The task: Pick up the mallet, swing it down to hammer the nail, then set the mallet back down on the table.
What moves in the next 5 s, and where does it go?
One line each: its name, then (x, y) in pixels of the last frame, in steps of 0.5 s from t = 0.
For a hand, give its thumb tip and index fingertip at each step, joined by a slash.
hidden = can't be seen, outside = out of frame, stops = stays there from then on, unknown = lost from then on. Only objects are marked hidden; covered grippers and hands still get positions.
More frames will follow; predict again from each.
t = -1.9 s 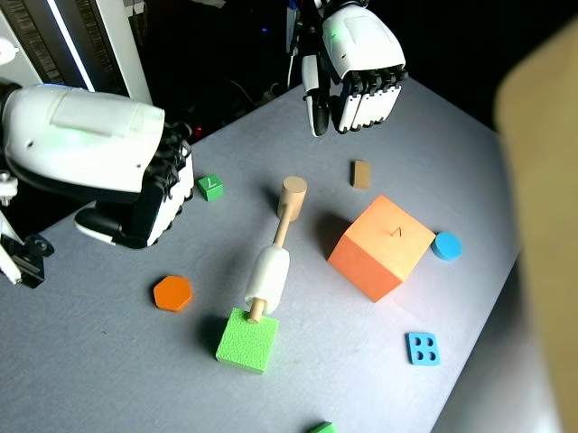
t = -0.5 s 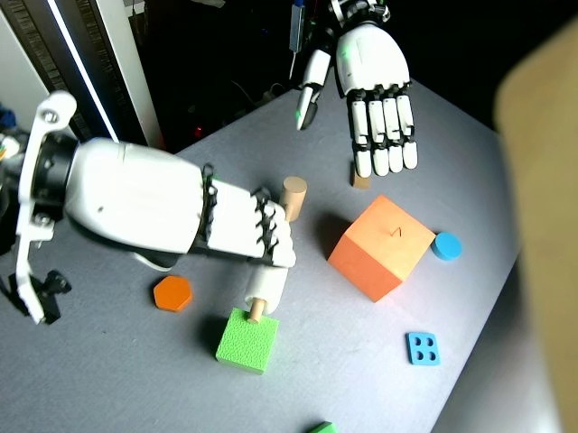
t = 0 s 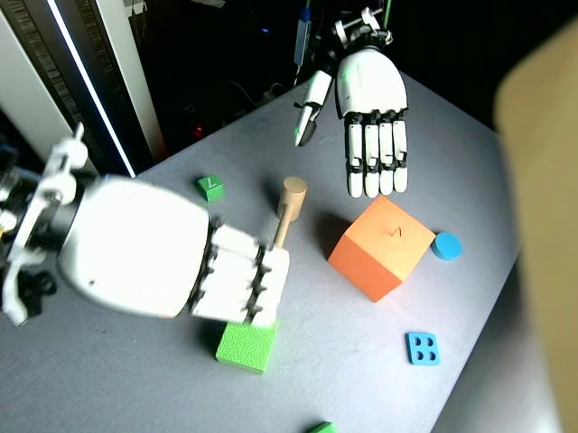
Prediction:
wooden mallet with white grip: (275, 252) (275, 252) (275, 252) (275, 252) (275, 252) (275, 252) (275, 252) (276, 251) (265, 241) (236, 228) (226, 223)
left robot hand: (194, 275)/(282, 259) (233, 264)/(318, 259) (247, 263)/(322, 265) (255, 263)/(323, 269) (257, 260)/(324, 265) (257, 263)/(326, 269) (260, 263)/(321, 270) (264, 260)/(301, 259) (257, 251)/(282, 246) (230, 242)/(256, 234) (220, 240)/(249, 229)
right robot hand: (298, 144)/(356, 195) (305, 153)/(364, 203) (310, 163)/(371, 211) (315, 171)/(377, 218) (319, 175)/(382, 221) stops

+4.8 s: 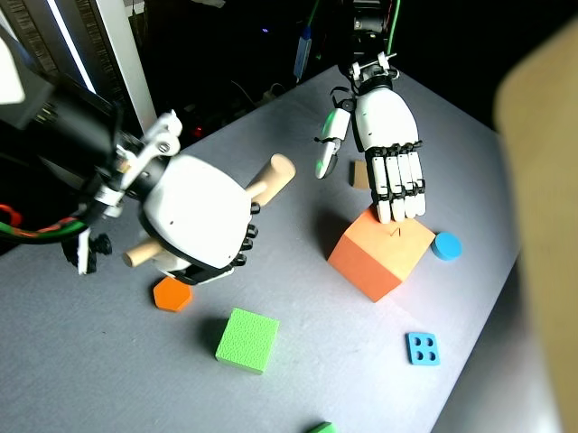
wooden mallet with white grip: (208, 219) (268, 230) (329, 242) (375, 251) (358, 257) (325, 274) (275, 258) (229, 219) (248, 209) (258, 211) (259, 211)
small thin nail: (396, 232) hidden hidden hidden hidden hidden (389, 240) stops
left robot hand: (202, 236)/(230, 226) (261, 249)/(293, 236) (319, 261)/(355, 246) (363, 271)/(401, 255) (345, 274)/(380, 261) (308, 290)/(341, 278) (259, 283)/(294, 267) (221, 243)/(248, 224) (241, 228)/(265, 215) (252, 227)/(276, 215) (253, 227)/(277, 216)
right robot hand: (319, 177)/(384, 221) (319, 177)/(384, 221) (319, 177)/(384, 221) (320, 177)/(384, 221) (320, 178)/(385, 221) (322, 179)/(386, 222) (322, 179)/(386, 223) (325, 175)/(392, 221) (325, 163)/(394, 212) (316, 153)/(385, 205) (312, 150)/(383, 203)

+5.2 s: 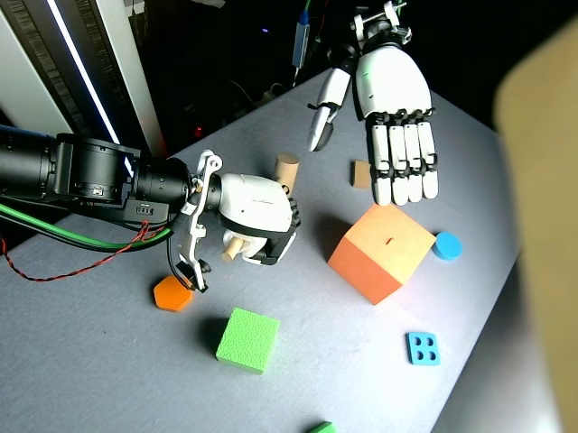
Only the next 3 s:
wooden mallet with white grip: (259, 211) (259, 211) (260, 214) (261, 221) (267, 241) stops
left robot hand: (253, 227)/(277, 216) (253, 227)/(277, 216) (249, 227)/(288, 219) (245, 224)/(312, 222) (236, 221)/(310, 221) (206, 230)/(281, 225) (176, 239)/(253, 228)

